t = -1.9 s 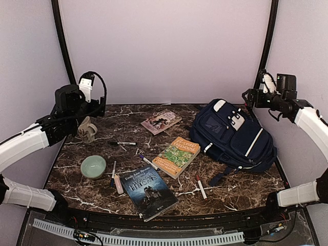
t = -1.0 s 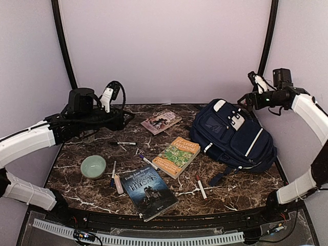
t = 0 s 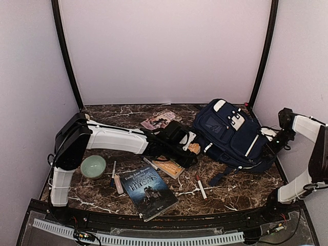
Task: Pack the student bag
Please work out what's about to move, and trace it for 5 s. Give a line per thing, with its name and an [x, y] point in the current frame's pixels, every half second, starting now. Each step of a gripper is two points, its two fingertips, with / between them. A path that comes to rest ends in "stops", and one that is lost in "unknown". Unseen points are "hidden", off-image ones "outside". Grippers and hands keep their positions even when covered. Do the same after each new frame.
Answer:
navy backpack: [233, 137] [233, 137] [224, 135] stops
orange Treehouse book: [176, 156] [176, 156] [174, 155] [173, 154] [173, 154] [173, 154] [167, 149] [163, 146] stops
left gripper: [197, 159]/[195, 162] [197, 159]/[195, 162] [185, 149]/[182, 154] [170, 136]/[166, 142] [168, 135]/[165, 139] [165, 144]/[163, 147] [160, 147]/[158, 150] [154, 149]/[153, 152] [154, 147]/[153, 150] [157, 146]/[154, 150] [159, 142]/[152, 150]
right gripper: [262, 152]/[266, 156] [250, 163]/[255, 166] [231, 163]/[236, 167] [226, 138]/[230, 142] [195, 146]/[199, 150] [188, 152]/[191, 155] [177, 144]/[179, 146] [172, 138]/[174, 141] stops

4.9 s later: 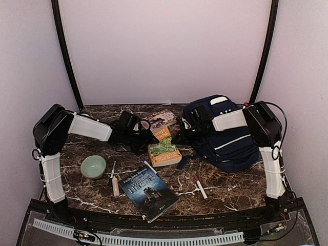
orange Treehouse book: [163, 147] [164, 147] [162, 142] [163, 143] [168, 155] [168, 152] [169, 151] [172, 144] [172, 140] stops
left gripper: [159, 141]/[152, 150] [156, 146]/[152, 151] [156, 139]/[153, 143] [157, 139]/[155, 142] [163, 151]/[160, 153] [162, 150]/[160, 152] [162, 153]/[160, 155] [160, 162]/[158, 164] [161, 159]/[159, 161] [162, 156]/[159, 158] [163, 156]/[160, 158]
right gripper: [171, 141]/[174, 143] [171, 141]/[174, 143] [182, 126]/[186, 130] [188, 118]/[193, 121] [176, 128]/[179, 132] [177, 138]/[181, 138] [179, 137]/[182, 137] [188, 132]/[191, 132] [216, 134]/[219, 135] [243, 136]/[246, 138] [248, 145]/[251, 148]

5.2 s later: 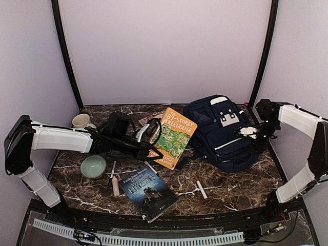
navy backpack: [223, 134] [223, 134] [219, 132] [215, 127] [209, 127] [209, 126] [215, 127] [225, 134] [222, 135] [215, 135] [214, 137]
orange Treehouse book: [172, 138] [172, 139] [172, 138] [187, 135] [209, 151] [217, 142] [209, 133] [210, 134] [210, 141] [211, 137] [207, 139]
left gripper: [163, 156]/[160, 158] [163, 156]/[160, 158] [164, 156]/[161, 158] [177, 152]/[175, 154] [200, 166]/[197, 167] [213, 153]/[211, 155] [210, 141]/[207, 144] [210, 143]/[208, 145] [208, 150]/[205, 152] [213, 141]/[210, 144] [207, 145]/[204, 149]
right gripper: [250, 149]/[253, 151] [245, 154]/[249, 156] [238, 139]/[241, 141] [227, 111]/[230, 113] [217, 106]/[220, 108] [214, 103]/[217, 106] [213, 103]/[215, 105] [210, 106]/[212, 108] [203, 106]/[205, 108] [197, 105]/[199, 107] [201, 112]/[204, 114]

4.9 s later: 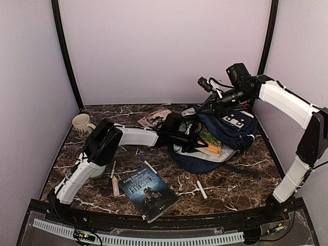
navy backpack: [214, 137] [213, 138] [210, 139] [207, 137] [204, 136] [204, 136] [204, 136] [204, 137] [206, 139] [208, 141] [208, 142]
orange Treehouse book: [207, 139] hidden hidden hidden [200, 141] [200, 141] [200, 141] [200, 142] [203, 144] [206, 147] [207, 148]
left gripper: [208, 146]/[205, 149] [201, 145]/[198, 150] [195, 149]/[192, 155] [196, 152]/[193, 157] [196, 155]/[194, 158] [196, 155]/[194, 158] [197, 154]/[194, 159] [196, 157]/[194, 161] [189, 156]/[187, 160] [180, 133]/[178, 136] [188, 133]/[186, 136]
right gripper: [197, 111]/[200, 113] [231, 121]/[236, 126] [245, 134]/[249, 139] [231, 118]/[235, 122] [216, 106]/[220, 109] [194, 130]/[199, 134] [186, 139]/[190, 142] [193, 128]/[196, 130] [203, 125]/[206, 127] [210, 129]/[213, 131] [211, 130]/[213, 132]

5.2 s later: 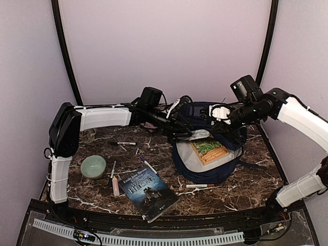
navy backpack: [208, 142] [208, 142] [209, 142] [210, 142] [209, 141] [209, 139] [208, 134] stops
orange Treehouse book: [208, 149] [209, 149] [209, 148] [209, 147] [209, 147] [209, 146] [211, 141] hidden hidden hidden hidden
left gripper: [192, 133]/[190, 136] [197, 133]/[195, 135] [200, 132]/[198, 135] [195, 132]/[194, 136] [194, 135]/[193, 140] [193, 140]/[191, 144] [173, 152]/[171, 158] [148, 172]/[145, 179] [140, 185]/[137, 190] [138, 191]/[136, 196] [144, 189]/[142, 193]
right gripper: [211, 130]/[214, 132] [211, 129]/[213, 131] [212, 129]/[215, 131] [219, 130]/[222, 132] [218, 128]/[221, 130] [216, 125]/[219, 127] [220, 124]/[224, 127] [213, 139]/[218, 143] [186, 163]/[191, 165] [170, 186]/[174, 187] [166, 187]/[170, 188]

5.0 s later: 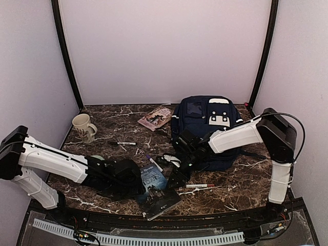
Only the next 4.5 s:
dark blue Wuthering Heights book: [152, 191] [153, 188] [153, 187] [151, 187] [151, 181] [150, 176] [152, 177] [152, 177] [150, 176] [148, 175]
purple-capped white marker: [154, 163] [160, 160] [162, 159] stops
left gripper: [145, 189]/[143, 193] [141, 181]/[139, 187] [137, 182]/[135, 187] [143, 183]/[139, 188] [144, 173]/[140, 178] [144, 164]/[141, 170] [147, 167]/[141, 172] [146, 168]/[141, 173] [142, 168]/[139, 171] [139, 168]/[137, 171]
right gripper: [166, 187]/[170, 189] [166, 182]/[169, 184] [165, 179]/[168, 180] [164, 176]/[167, 178] [163, 176]/[167, 177] [163, 176]/[167, 177] [163, 176]/[167, 177] [164, 176]/[167, 178] [169, 171]/[172, 173] [177, 161]/[181, 163]

